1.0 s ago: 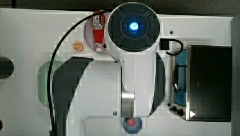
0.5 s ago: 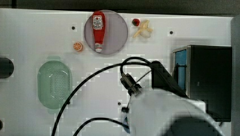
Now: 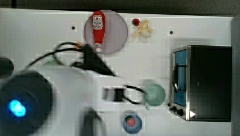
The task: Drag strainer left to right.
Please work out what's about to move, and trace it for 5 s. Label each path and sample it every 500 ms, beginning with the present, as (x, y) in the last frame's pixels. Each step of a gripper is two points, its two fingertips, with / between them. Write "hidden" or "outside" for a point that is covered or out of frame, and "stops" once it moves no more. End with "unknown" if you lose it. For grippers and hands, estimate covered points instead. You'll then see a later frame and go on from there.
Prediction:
green oval strainer: (55, 85) (55, 85) (55, 85) (55, 85) (58, 83) (59, 82) (61, 82) (71, 81) (83, 83) (101, 85) (111, 82)
gripper: (105, 96)/(86, 74) (47, 101)/(36, 82) (31, 102)/(25, 83) (53, 93)/(52, 78) (69, 89)/(70, 74) (63, 85)/(63, 70) (72, 89)/(74, 74) (80, 89)/(83, 74) (94, 90)/(96, 75) (111, 92)/(112, 78) (120, 89)/(122, 74)

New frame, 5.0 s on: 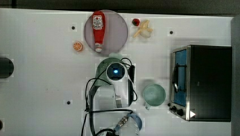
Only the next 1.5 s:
gripper: (121, 89)/(123, 74) (130, 90)/(131, 75) (124, 88)/(122, 72) (126, 92)/(117, 71)

